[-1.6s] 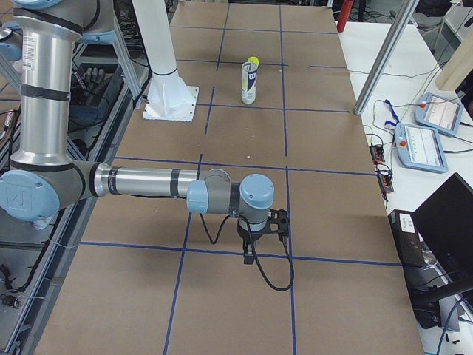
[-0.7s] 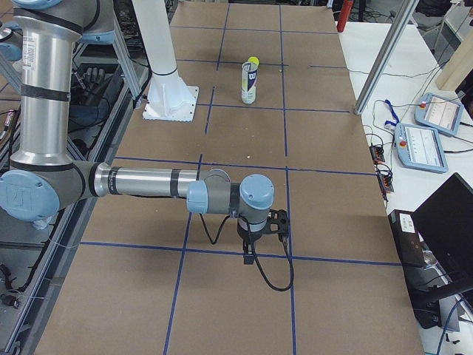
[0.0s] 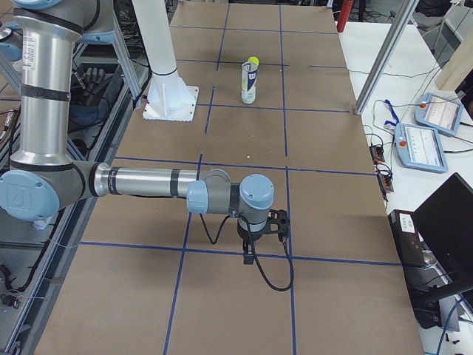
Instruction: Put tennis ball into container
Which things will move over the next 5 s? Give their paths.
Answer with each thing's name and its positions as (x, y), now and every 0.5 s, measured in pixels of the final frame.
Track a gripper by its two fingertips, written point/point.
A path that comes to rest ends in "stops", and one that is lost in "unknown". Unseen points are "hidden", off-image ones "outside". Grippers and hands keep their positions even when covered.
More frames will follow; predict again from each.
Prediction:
yellow tennis ball: (253, 62) (253, 62) (253, 62) (253, 62) (253, 62) (253, 62) (253, 58) (253, 52) (256, 46) (259, 41) (254, 50)
right gripper: outside outside outside (262, 55)/(261, 50) (259, 58)/(258, 53) (256, 62)/(254, 57) (254, 61)/(253, 56) (255, 56)/(254, 51) (258, 51)/(256, 46) (262, 46)/(259, 41) (259, 55)/(255, 49)

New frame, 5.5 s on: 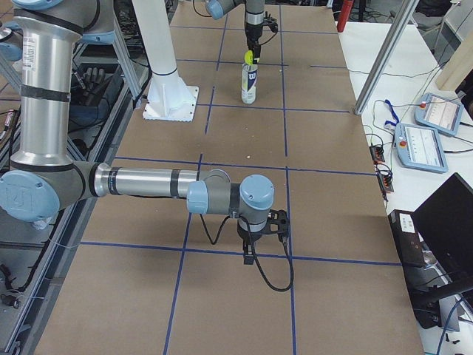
yellow tennis ball: (251, 58) (250, 62) (250, 66) stops
right gripper: (256, 64)/(251, 57) (261, 54)/(258, 48) (265, 45)/(264, 39) (269, 38)/(268, 33) outside outside outside outside outside outside outside

